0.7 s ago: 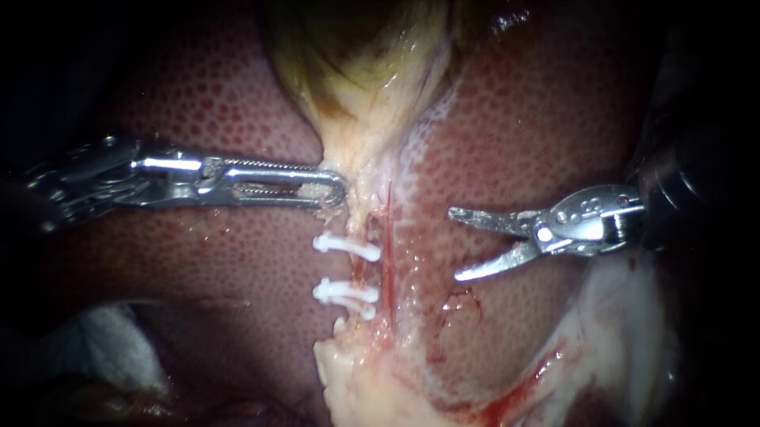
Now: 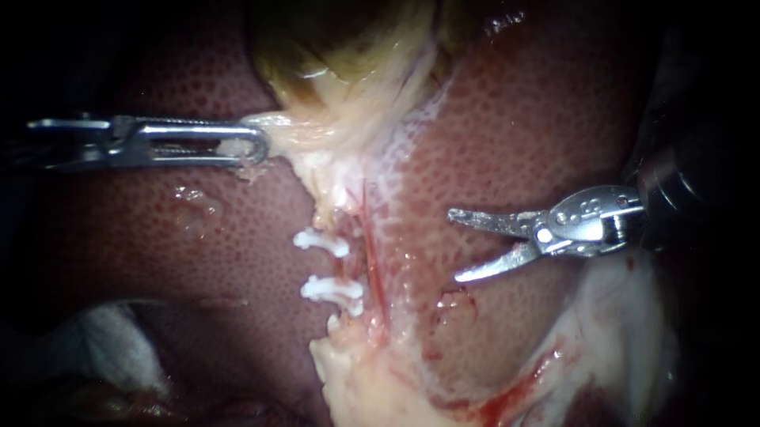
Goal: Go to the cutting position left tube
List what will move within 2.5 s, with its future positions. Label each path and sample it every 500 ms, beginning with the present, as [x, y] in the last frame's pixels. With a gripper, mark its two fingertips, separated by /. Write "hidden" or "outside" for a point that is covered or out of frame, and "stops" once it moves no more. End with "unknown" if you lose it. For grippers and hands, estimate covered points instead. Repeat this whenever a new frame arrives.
left gripper: [268, 139]/[267, 148] [254, 132]/[253, 141] [258, 135]/[257, 145] [262, 139]/[261, 148] [266, 142]/[265, 152] [274, 145]/[273, 155]
right gripper: [449, 215]/[456, 279] [439, 213]/[442, 278] [403, 229]/[397, 286] [366, 244]/[352, 295] [329, 259]/[308, 304] [301, 255]/[294, 306]

